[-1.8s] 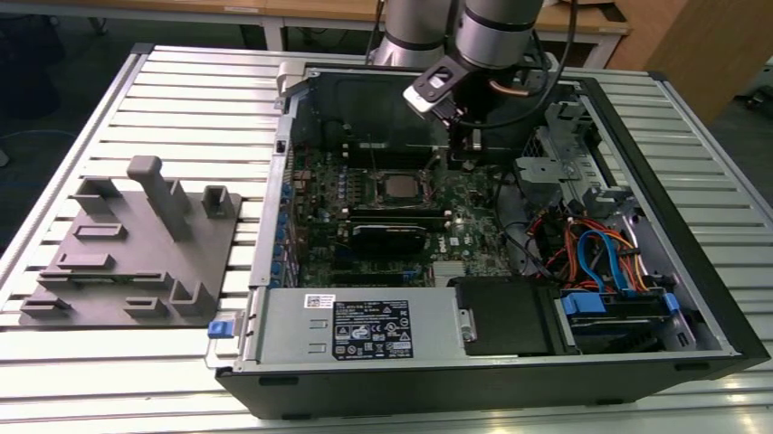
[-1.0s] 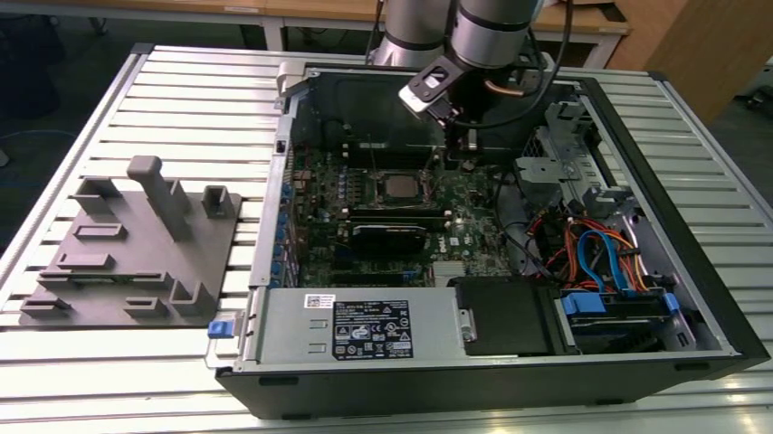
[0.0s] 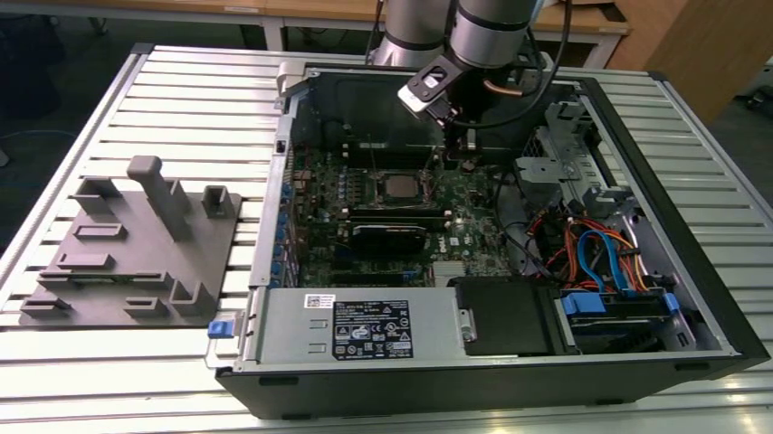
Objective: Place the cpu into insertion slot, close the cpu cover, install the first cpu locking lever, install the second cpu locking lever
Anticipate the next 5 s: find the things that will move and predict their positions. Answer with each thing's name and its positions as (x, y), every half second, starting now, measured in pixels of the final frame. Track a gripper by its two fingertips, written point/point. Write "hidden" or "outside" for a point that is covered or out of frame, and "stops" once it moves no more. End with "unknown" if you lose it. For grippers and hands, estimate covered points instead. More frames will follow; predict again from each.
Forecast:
metal cpu socket cover: (431, 178) (430, 178) (430, 177) (429, 177) (428, 176) (427, 176) (418, 180) (405, 186) stops
gripper: (446, 174)/(446, 174) (445, 174)/(445, 174) (443, 174)/(443, 174) (442, 174)/(442, 174) (440, 174)/(440, 174) (438, 174)/(438, 174) (435, 174)/(435, 174) (432, 174)/(432, 174) (429, 174)/(429, 174) (423, 176)/(423, 176) (417, 179)/(417, 179)

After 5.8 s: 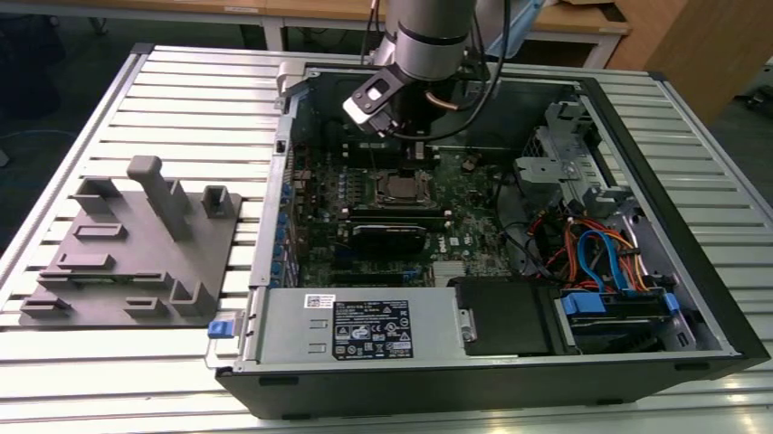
gripper: (405, 183)/(405, 182) (399, 185)/(399, 185) (394, 187)/(394, 187) (391, 190)/(391, 190) (389, 192)/(389, 192) (389, 193)/(389, 193) (388, 193)/(388, 193) (387, 194)/(387, 194) (387, 191)/(387, 191) (389, 190)/(389, 190) (399, 191)/(399, 191)

